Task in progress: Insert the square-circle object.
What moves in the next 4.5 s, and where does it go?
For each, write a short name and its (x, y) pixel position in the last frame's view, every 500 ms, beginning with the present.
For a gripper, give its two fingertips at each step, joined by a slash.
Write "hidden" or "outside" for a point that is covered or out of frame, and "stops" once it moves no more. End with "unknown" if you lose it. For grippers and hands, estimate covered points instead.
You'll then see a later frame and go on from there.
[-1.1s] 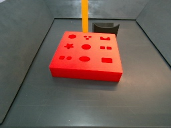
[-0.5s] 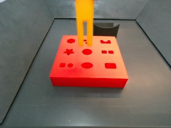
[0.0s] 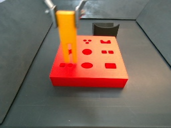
orange two-pronged square-circle peg: (68, 35) (65, 35) (63, 36) (60, 37) (61, 42) (59, 49) (63, 55) (62, 57) (64, 56) (66, 56)
red board with shaped holes: (89, 62) (89, 62) (89, 62) (89, 62) (89, 62) (85, 63) (87, 64) (86, 64) (88, 64) (89, 63)
gripper: (75, 26)/(59, 26) (68, 25)/(52, 24) (74, 24)/(58, 25) (66, 27)/(50, 27) (67, 32)/(52, 32) (66, 41)/(51, 40) (70, 47)/(56, 46) (69, 49)/(55, 48) (71, 49)/(57, 48) (73, 48)/(59, 47)

